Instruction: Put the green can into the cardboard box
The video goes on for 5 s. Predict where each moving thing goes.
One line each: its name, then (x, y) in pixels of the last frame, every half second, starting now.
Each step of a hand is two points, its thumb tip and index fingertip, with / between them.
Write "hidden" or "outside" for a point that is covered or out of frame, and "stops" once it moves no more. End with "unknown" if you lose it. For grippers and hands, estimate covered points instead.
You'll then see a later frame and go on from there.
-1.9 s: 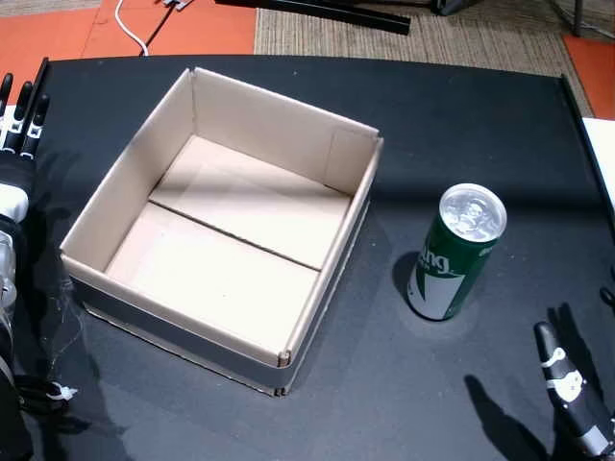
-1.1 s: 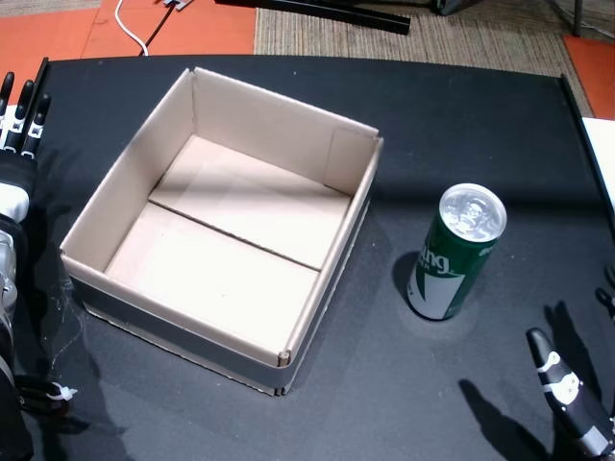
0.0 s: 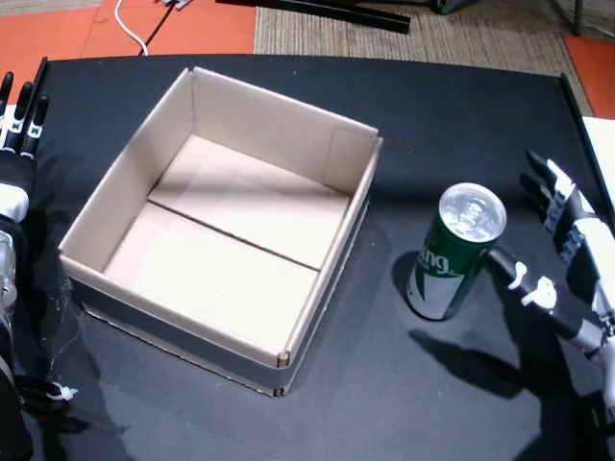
green can: (455, 253) (455, 253) (455, 253) (447, 253) (445, 254) (438, 248) (434, 241) (431, 239) (527, 95) hidden hidden
right robot hand: (490, 252)/(529, 153) (455, 212)/(483, 120) (421, 216)/(445, 124) (400, 235)/(420, 146) (393, 248)/(414, 157) (381, 253)/(403, 153) (389, 261)/(409, 186) (391, 262)/(408, 194) (480, 131)/(512, 54) outside outside

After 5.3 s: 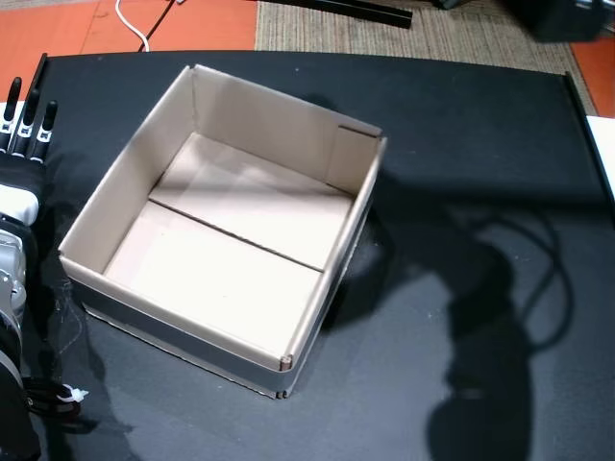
green can: hidden hidden (229, 40) (231, 93) (234, 142) (240, 187) (210, 226) (185, 266) (175, 291) stops
left robot hand: (0, 129)/(0, 91) (0, 129)/(3, 86) (0, 130)/(5, 91) (0, 131)/(11, 95) (4, 129)/(19, 95) (10, 127)/(29, 97) (11, 124)/(31, 95) (12, 123)/(32, 93) (11, 121)/(31, 89) (5, 121)/(24, 87) (0, 126)/(13, 92)
right robot hand: outside outside (211, 83)/(173, 12) (214, 138)/(180, 55) (220, 187)/(184, 104) (231, 230)/(190, 151) (217, 239)/(174, 141) (213, 249)/(163, 134) (205, 236)/(154, 108) (165, 147)/(144, 43) (137, 59)/(144, 0)

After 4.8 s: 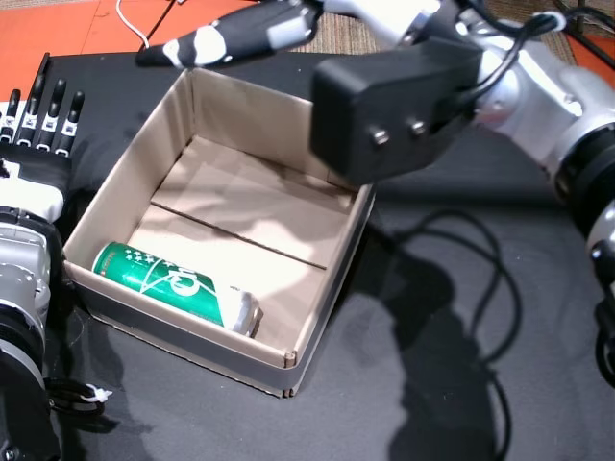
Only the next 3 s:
left robot hand: (0, 125)/(15, 91) (0, 127)/(10, 92) (0, 126)/(9, 91) (0, 123)/(3, 88) stops
right robot hand: (137, 59)/(144, 0) outside outside outside outside (596, 254)/(613, 230) (517, 309)/(611, 233)

